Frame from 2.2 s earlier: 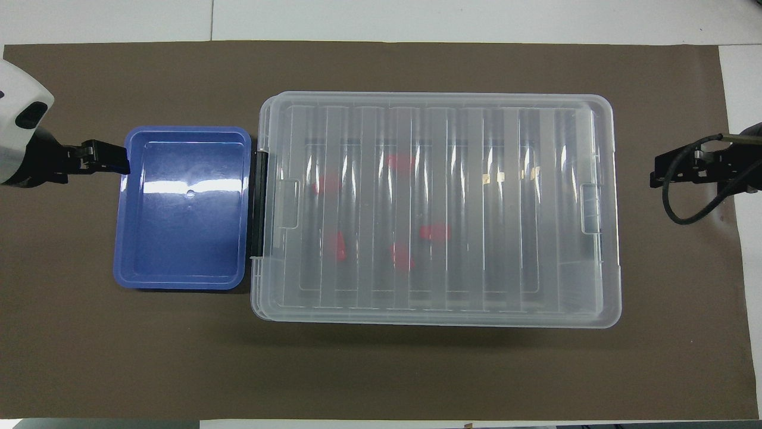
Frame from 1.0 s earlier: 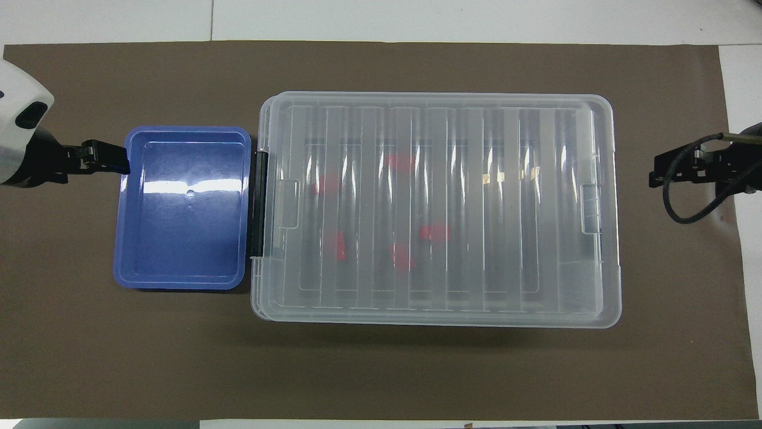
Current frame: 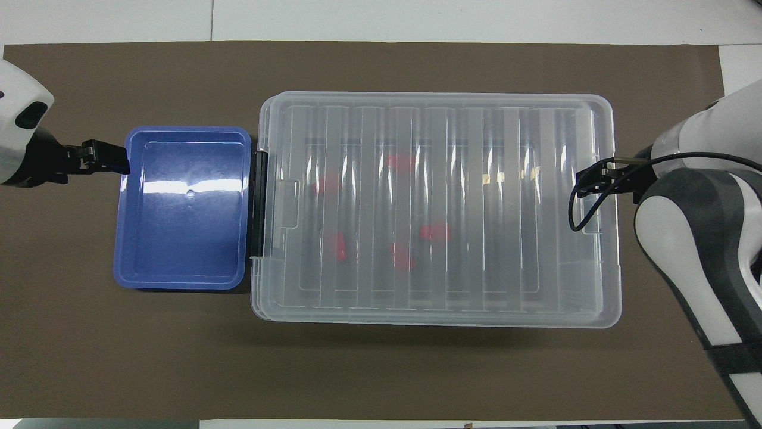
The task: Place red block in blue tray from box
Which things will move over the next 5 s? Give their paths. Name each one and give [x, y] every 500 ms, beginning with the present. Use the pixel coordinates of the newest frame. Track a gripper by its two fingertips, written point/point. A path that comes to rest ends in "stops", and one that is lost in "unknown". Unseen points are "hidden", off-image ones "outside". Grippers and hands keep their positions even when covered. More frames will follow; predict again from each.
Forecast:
clear plastic box lid: [438, 209] [440, 209] [443, 209] [453, 209] [475, 209] [500, 210] [516, 210] [524, 210] [534, 211] [545, 211] [552, 211]
robot's left gripper: [120, 164]/[61, 173] [120, 164]/[61, 173] [120, 164]/[61, 173] [120, 164]/[61, 173] [120, 164]/[61, 173] [120, 164]/[61, 173] [120, 164]/[61, 173] [134, 165]/[75, 172] [205, 175]/[147, 183] [296, 205]/[243, 217] [340, 221]/[293, 234]
robot's right gripper: [630, 208]/[577, 201] [628, 216]/[577, 212] [643, 220]/[591, 218] [663, 217]/[612, 217] [693, 217]/[642, 220] [715, 219]/[664, 223] [733, 221]/[683, 226] [743, 222]/[692, 228] [752, 224]/[702, 231] outside/[712, 233] outside/[721, 235]

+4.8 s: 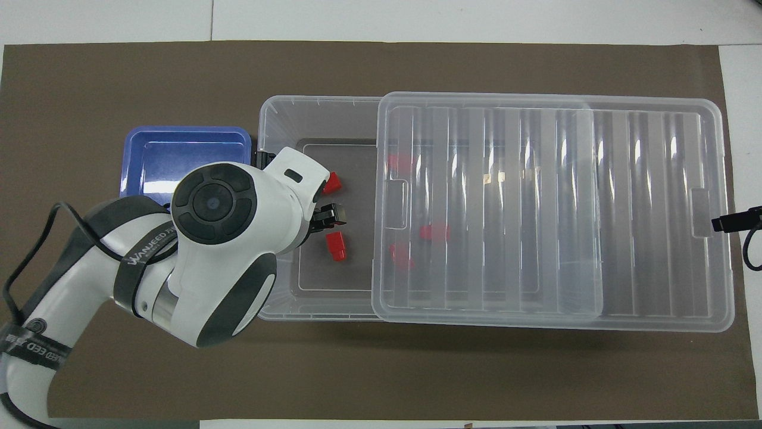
red block: [337, 247] [337, 247] hidden hidden hidden hidden [251, 214] [173, 196] [165, 202] [187, 207] [184, 209]
robot's left gripper: [328, 218]/[279, 231] [343, 224]/[299, 237] [351, 237]/[312, 249] [358, 247]/[326, 257] [341, 248]/[327, 253] [326, 246]/[312, 251] [277, 233]/[260, 239] [183, 212]/[165, 213] [171, 215]/[156, 215] [192, 216]/[179, 216] [191, 211]/[157, 212]
robot's right gripper: outside/[719, 235] outside/[723, 234] outside/[720, 219] [753, 206]/[694, 211] [738, 209]/[676, 209] [735, 206]/[671, 205] [735, 206]/[671, 205] [735, 206]/[671, 204] [718, 204]/[654, 202] [719, 203]/[654, 200] [720, 198]/[655, 196]

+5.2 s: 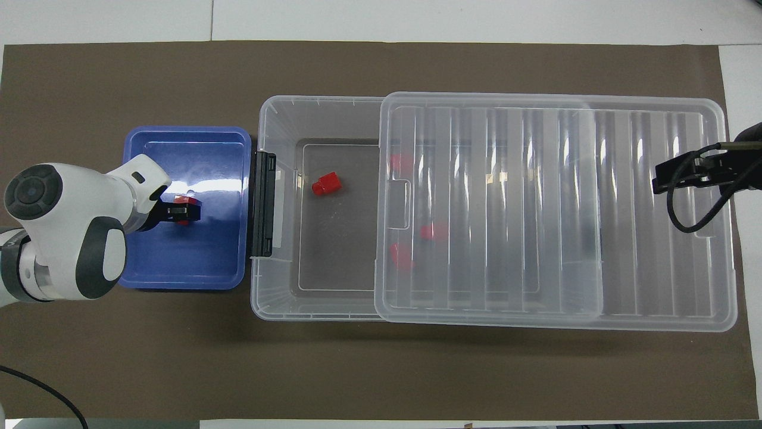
clear plastic box lid: [554, 211] [554, 211] [554, 211] [552, 211] [538, 210] [518, 209] [495, 209] [471, 208] [448, 207] [437, 207] [437, 207]
robot's left gripper: [186, 206]/[142, 208] [141, 184]/[86, 186] [106, 189]/[44, 196] stops
robot's right gripper: [720, 198]/[655, 195] [752, 195]/[712, 198] [757, 208]/[757, 208] [733, 214]/[733, 214] [715, 211]/[714, 211] [691, 207]/[691, 207] [661, 207]/[661, 207] [632, 206]/[632, 206] [621, 207]/[620, 207] stops

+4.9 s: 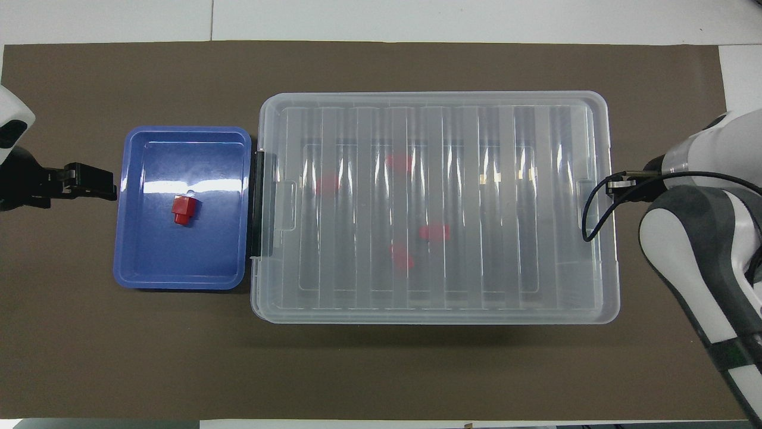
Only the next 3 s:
robot's right gripper: [614, 205]/[613, 205] [671, 197]/[658, 196] [715, 202]/[654, 197] [710, 200]/[645, 196] [722, 206]/[657, 200] stops

